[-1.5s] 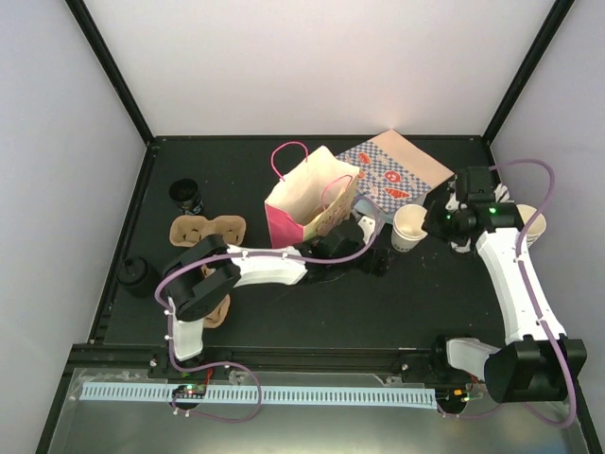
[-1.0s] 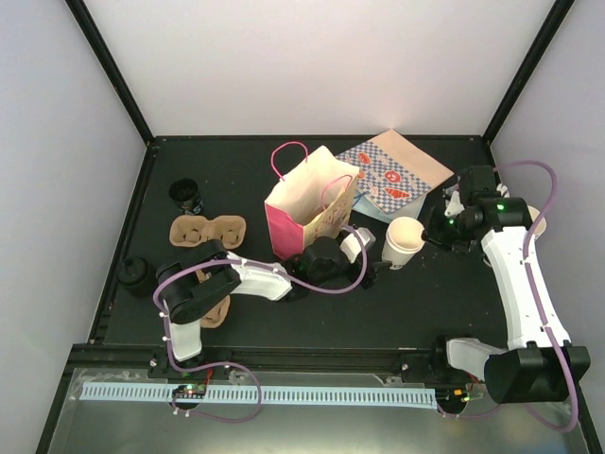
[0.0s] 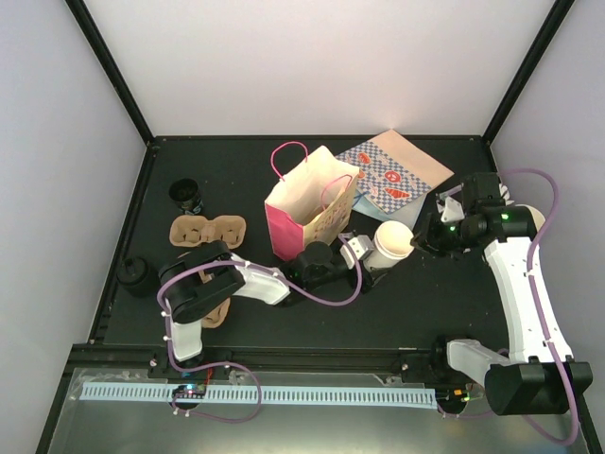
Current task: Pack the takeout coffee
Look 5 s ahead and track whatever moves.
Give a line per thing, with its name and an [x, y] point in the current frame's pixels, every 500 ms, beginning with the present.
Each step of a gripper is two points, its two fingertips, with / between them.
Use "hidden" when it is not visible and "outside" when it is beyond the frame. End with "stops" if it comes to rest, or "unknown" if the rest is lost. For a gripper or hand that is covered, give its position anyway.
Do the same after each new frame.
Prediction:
white paper cup: [390, 244] [391, 240] [392, 236] [404, 211] [403, 216] [401, 223] [399, 230] stops
white paper cup: [388, 249] [386, 249] [384, 250] [376, 259] [372, 263] [368, 266] [364, 269] [362, 272] [360, 274] [358, 270] [365, 267]
robot's left gripper: [373, 238]/[391, 269] [373, 244]/[389, 271] [372, 248]/[384, 271] [364, 259]/[375, 281] [363, 265]/[374, 289] [356, 271]/[366, 295] [353, 272]/[364, 296] [347, 271]/[359, 296] [344, 274]/[355, 298] [340, 267]/[356, 301] [316, 270]/[333, 305]
robot's right gripper: [413, 243]/[413, 243] [412, 242]/[412, 242] [416, 233]/[416, 233] [430, 210]/[430, 210] [427, 229]/[427, 229] [418, 230]/[418, 230] [414, 224]/[428, 231] [385, 233]/[399, 236] [366, 263]/[376, 262] [374, 261]/[376, 261] [385, 257]/[385, 257]

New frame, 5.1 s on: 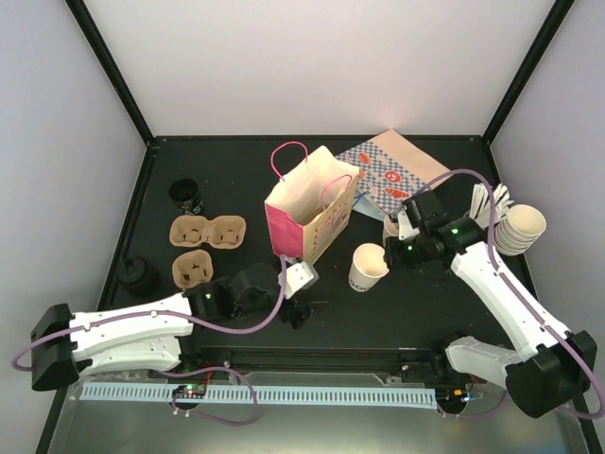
white paper cup: [367, 267] [361, 269] [355, 271] stops
robot's left gripper: [305, 269]/[325, 302] [270, 251]/[301, 272] [257, 247]/[288, 264] [244, 247]/[275, 260] [251, 257]/[279, 269] [251, 255]/[279, 270] [248, 250]/[277, 267] stops
robot's right gripper: [385, 259]/[386, 259] [371, 262]/[374, 261] [372, 255]/[388, 254] [405, 208]/[444, 214] [483, 192]/[505, 202] [470, 185]/[484, 192] [462, 184]/[474, 189] [471, 182]/[483, 188] [468, 185]/[482, 191] [471, 188]/[481, 192] [483, 188]/[483, 188]

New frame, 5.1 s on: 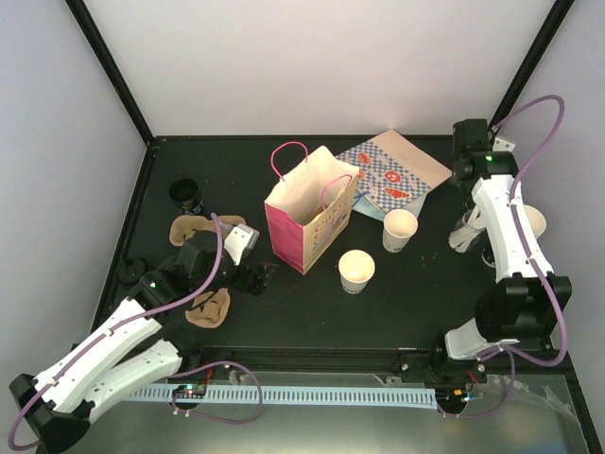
white wrapped straw: [473, 210] [476, 205] [478, 201] [457, 194] [430, 192] [451, 198] [465, 209] [468, 216] stops
robot's left gripper: [248, 250]/[277, 267] [248, 250]/[277, 267] [248, 250]/[277, 267] [248, 250]/[277, 267] [248, 250]/[277, 267] [248, 250]/[277, 267] [248, 250]/[277, 267] [249, 251]/[278, 268] [249, 251]/[278, 268] [241, 253]/[273, 264] [194, 235]/[231, 231]
robot's right gripper: [487, 184]/[487, 184] [497, 174]/[497, 174] [498, 174]/[498, 174] [508, 154]/[508, 154] [440, 176]/[440, 176] [484, 179]/[484, 179] [495, 181]/[495, 181] [482, 192]/[494, 198] [445, 189]/[479, 200] [379, 225]/[411, 229] [375, 234]/[407, 237]

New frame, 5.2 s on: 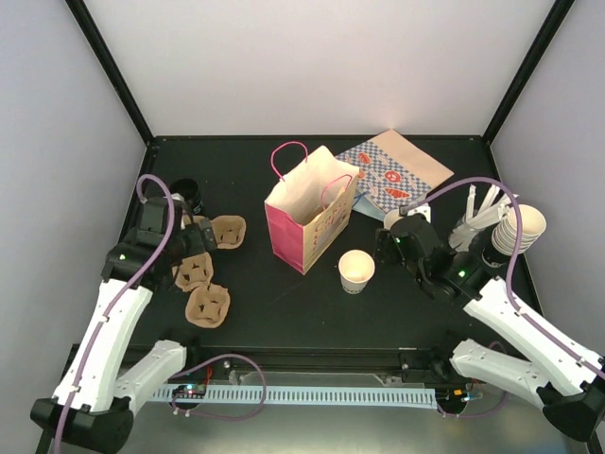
black cup lid: hidden hidden [133, 270] [133, 270] [133, 270] [133, 270] [133, 270] [133, 270] [133, 270] [137, 266] [171, 261]
robot's left gripper: [174, 240]/[211, 230] [120, 264]/[153, 236] [108, 278]/[137, 249] [105, 279]/[132, 250] [117, 280]/[142, 252] [116, 282]/[138, 257] [120, 285]/[141, 260] [122, 284]/[140, 261] [121, 284]/[138, 260] [121, 283]/[138, 259] [158, 264]/[179, 243]
robot's right gripper: [377, 233]/[410, 235] [374, 246]/[407, 245] stops

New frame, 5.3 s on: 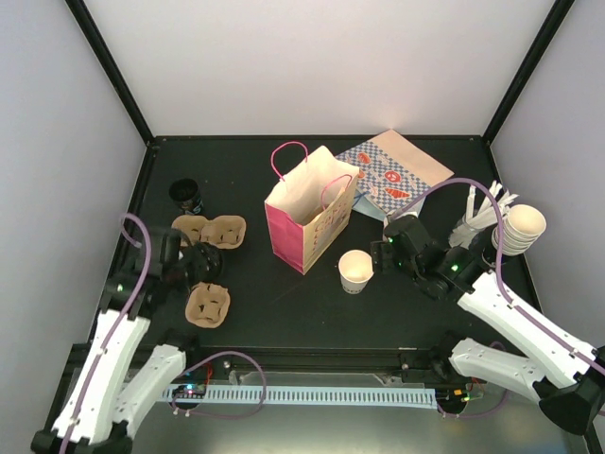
black cup lid: [206, 262] [269, 283] [343, 282] [346, 280] [341, 274] [348, 269] [354, 267] stops
robot's left gripper: [197, 274]/[216, 254] [259, 287]/[283, 277] [324, 276]/[353, 288] [326, 265]/[349, 287] [323, 256]/[341, 281] [336, 252]/[352, 279] [345, 253]/[361, 279] [345, 250]/[360, 276] [349, 248]/[364, 273] stops
robot's right gripper: [373, 249]/[406, 245] [379, 244]/[411, 242] [386, 244]/[416, 248] [389, 242]/[419, 248] [388, 242]/[418, 248] [390, 241]/[420, 247] [388, 244]/[418, 250] [387, 249]/[415, 256] [387, 249]/[413, 258] stops

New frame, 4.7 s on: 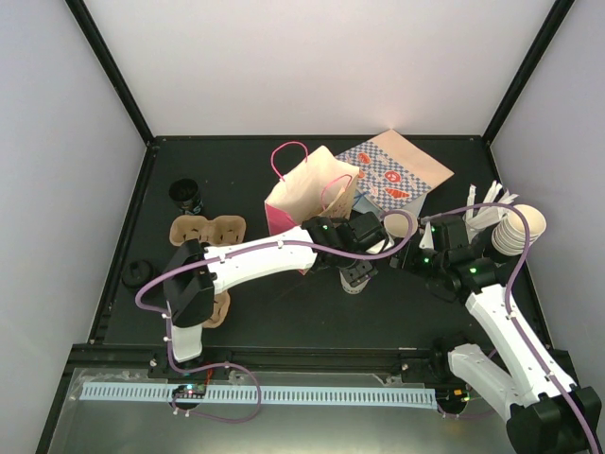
robot's right gripper: [384, 250]/[408, 259] [384, 250]/[408, 259] [383, 251]/[408, 259] [381, 253]/[405, 260] [380, 254]/[404, 261] [381, 254]/[404, 262] [381, 254]/[405, 261] [380, 254]/[403, 261] [379, 255]/[403, 261] [379, 256]/[403, 263] [376, 262]/[396, 268]

